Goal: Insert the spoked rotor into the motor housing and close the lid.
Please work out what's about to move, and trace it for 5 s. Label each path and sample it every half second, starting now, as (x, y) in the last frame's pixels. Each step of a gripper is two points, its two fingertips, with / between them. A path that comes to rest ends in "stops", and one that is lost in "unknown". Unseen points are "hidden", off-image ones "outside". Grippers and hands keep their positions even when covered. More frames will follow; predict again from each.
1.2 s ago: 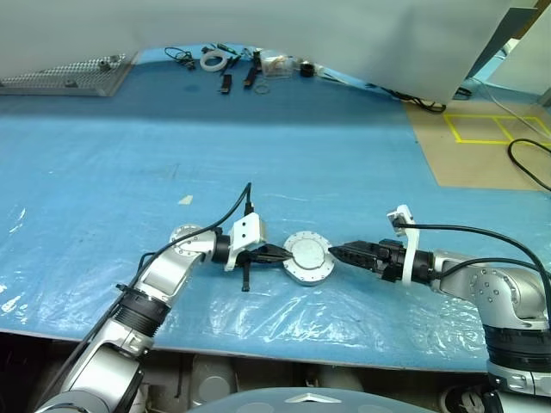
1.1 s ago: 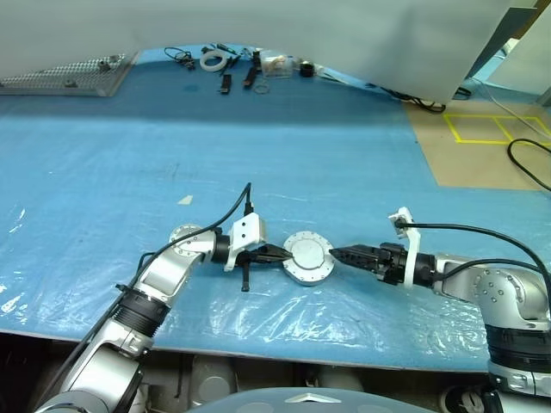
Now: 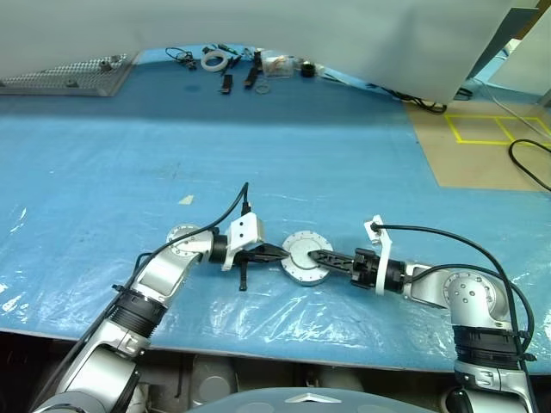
round silver motor housing: (307, 258) (302, 257) (298, 256) (299, 235) (294, 205) (288, 179) (287, 175) (283, 176) (281, 180) (282, 182) (282, 184)
left gripper: (290, 254)/(288, 256) (284, 251)/(282, 253) (259, 225)/(257, 227) (252, 227)/(250, 230) (245, 210)/(243, 213) (232, 192)/(229, 197) (240, 182)/(244, 194) (278, 168)/(275, 184) (290, 170)/(286, 186) stops
right gripper: (308, 254)/(313, 264) (307, 250)/(312, 262) (303, 248)/(308, 260) (307, 224)/(310, 237) (305, 194)/(306, 208) (300, 169)/(301, 183) (300, 163)/(300, 178) (294, 163)/(297, 180) (293, 167)/(295, 183) stops

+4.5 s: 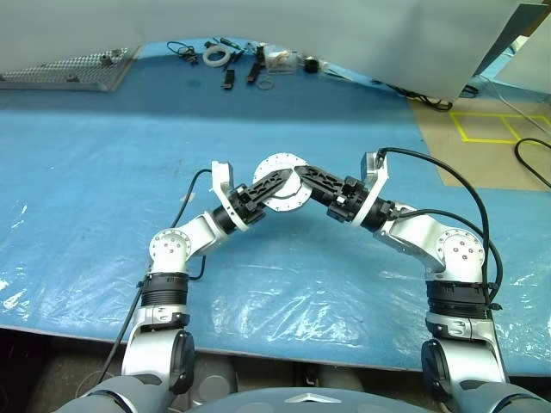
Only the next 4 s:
round silver motor housing: (282, 182) (282, 184) (272, 184) (231, 181) (190, 178) (159, 178) (135, 183) (120, 182) (136, 173)
left gripper: (292, 169)/(288, 183) (291, 172)/(288, 185) (280, 172)/(277, 185) (239, 170)/(236, 182) (198, 168)/(196, 179) (168, 167)/(166, 178) (146, 175)/(144, 185) (120, 174)/(121, 184) (133, 134)/(155, 144)
right gripper: (294, 169)/(296, 185) (292, 165)/(297, 186) (291, 162)/(298, 185) (290, 167)/(297, 187) (289, 172)/(297, 188) (290, 176)/(297, 190) (291, 177)/(299, 191) (294, 182)/(300, 193) (302, 191)/(307, 196)

